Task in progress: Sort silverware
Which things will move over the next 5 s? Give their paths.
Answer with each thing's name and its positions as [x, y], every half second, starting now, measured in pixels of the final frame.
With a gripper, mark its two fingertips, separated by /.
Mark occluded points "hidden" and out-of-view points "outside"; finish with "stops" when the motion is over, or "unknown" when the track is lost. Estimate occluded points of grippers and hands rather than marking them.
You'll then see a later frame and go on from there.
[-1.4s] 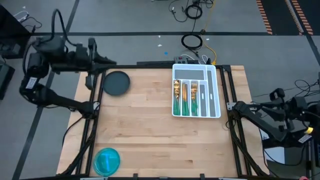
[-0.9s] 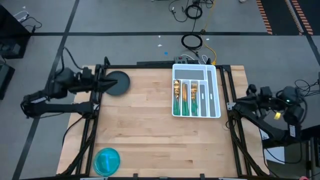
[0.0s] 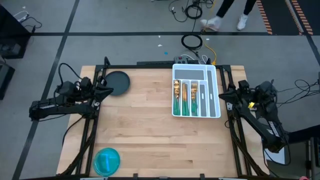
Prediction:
robot's left gripper: [115, 89]/[114, 91] [115, 90]/[114, 91] [113, 99]/[112, 100] [113, 104]/[112, 106] [120, 110]/[119, 111] [123, 93]/[123, 94] stops
robot's right gripper: [219, 96]/[219, 96] [215, 95]/[215, 95] [227, 102]/[227, 101] [221, 110]/[220, 109] [215, 110]/[214, 109] [210, 116]/[210, 115] stops

